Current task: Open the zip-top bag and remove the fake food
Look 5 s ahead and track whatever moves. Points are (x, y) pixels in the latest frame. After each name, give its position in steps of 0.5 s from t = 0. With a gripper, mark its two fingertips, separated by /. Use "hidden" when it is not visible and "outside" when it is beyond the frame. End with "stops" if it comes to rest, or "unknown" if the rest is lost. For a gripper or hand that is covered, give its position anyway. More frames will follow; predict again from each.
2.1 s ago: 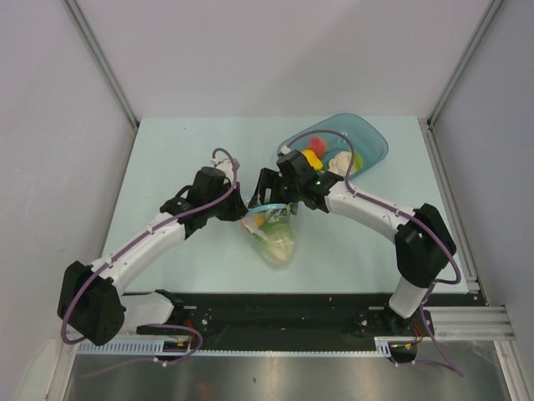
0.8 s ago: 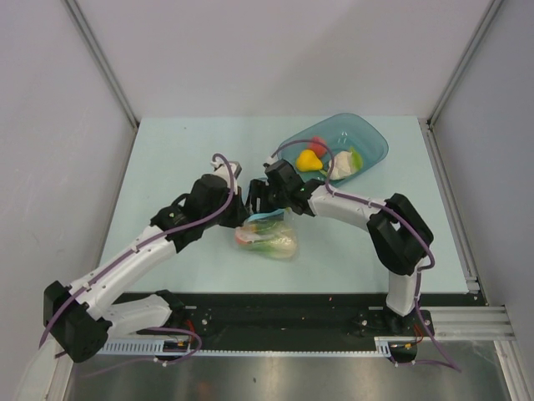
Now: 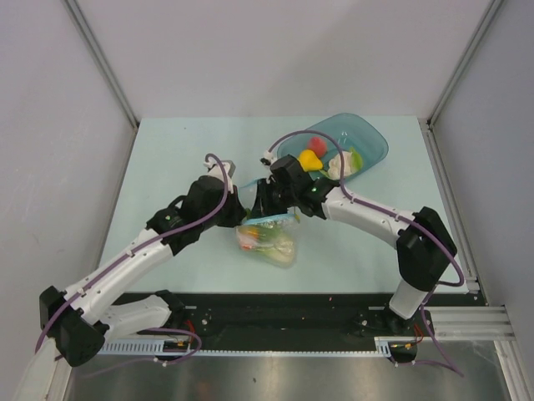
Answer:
clear zip-top bag with blue zipper: (267, 227) (265, 234) (260, 239) (265, 234) (268, 236) (268, 230) (270, 228) (272, 227) (273, 228) (274, 234) (273, 237)
green and orange fake mango: (256, 236) (253, 241) (247, 245) (253, 233) (255, 212) (309, 155) (315, 172) hidden (310, 175) stops
robot's left gripper: (245, 212)/(245, 212) (244, 218)/(244, 218) (239, 224)/(239, 224) (234, 220)/(234, 220) (242, 222)/(242, 222) (241, 224)/(241, 224) (245, 215)/(245, 215) (249, 214)/(249, 214) (249, 211)/(249, 211) stops
robot's right gripper: (250, 216)/(254, 216) (237, 233)/(258, 232) (238, 239)/(242, 238) (251, 225)/(259, 223) (252, 214)/(259, 208) (310, 147)/(318, 148) (324, 163)/(344, 172) (278, 184)/(294, 179) (268, 219)/(276, 215) (268, 246)/(288, 236) (270, 252)/(283, 246)

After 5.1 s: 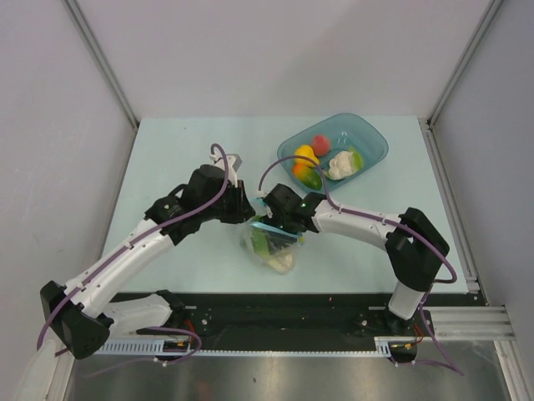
clear zip-top bag with blue zipper: (273, 237) (282, 218) (288, 211) (286, 216) (281, 220) (275, 221) (274, 220) (274, 208) (266, 207) (268, 216) (268, 220)
green and white fake lettuce: (270, 245) (272, 226) (272, 222) (270, 226) (271, 224) (271, 223) (268, 225) (269, 213) (270, 207) (279, 214) (283, 215)
robot's left gripper: (249, 211)/(254, 212) (217, 208)/(240, 203) (233, 215)/(250, 206) (243, 217)/(250, 212) (236, 214)/(236, 214) (233, 219)/(233, 219) (220, 219)/(232, 217) (231, 246)/(249, 239) (246, 243)/(246, 243) (231, 250)/(231, 250) (233, 214)/(253, 213)
robot's right gripper: (272, 251)/(281, 246) (281, 229)/(281, 229) (283, 232)/(284, 232) (280, 233)/(280, 233) (285, 229)/(285, 229) (285, 227)/(286, 227) (274, 233)/(275, 233) (275, 220)/(276, 220) (272, 215)/(272, 215) (285, 223)/(285, 223) (285, 224)/(286, 224)

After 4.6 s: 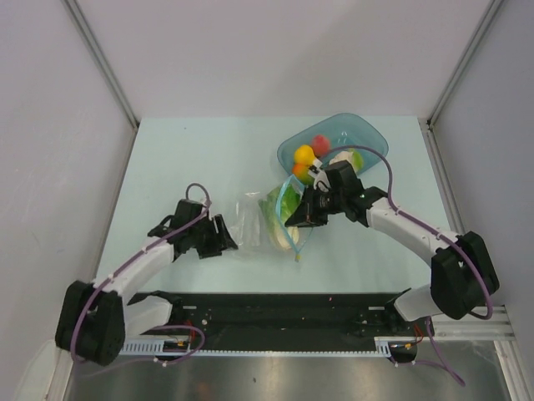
clear zip-top bag with blue zipper: (270, 220) (267, 221) (265, 224) (267, 225) (273, 238) (279, 242) (284, 232) (266, 225) (245, 224) (234, 220) (228, 216)
green and white fake lettuce: (282, 217) (283, 215) (283, 215) (284, 213) (289, 228) (289, 225) (293, 221) (308, 207) (328, 164) (327, 158) (320, 159)
robot's left gripper: (222, 252)/(237, 247) (250, 205)/(271, 207) (266, 206)/(277, 209) (268, 218)/(268, 218) (269, 228)/(269, 228) (279, 238)/(279, 238) (274, 233)/(274, 233) (252, 215)/(252, 215) (233, 215)/(233, 215) (225, 209)/(225, 209) (222, 201)/(222, 201)
robot's right gripper: (288, 225)/(289, 225) (285, 223)/(286, 223) (285, 223)/(285, 223) (287, 222)/(288, 222) (295, 238)/(296, 238) (292, 227)/(292, 227) (298, 223)/(299, 224) (311, 246)/(312, 247) (331, 175)/(331, 175) (329, 165)/(332, 167) (327, 146)/(350, 157)

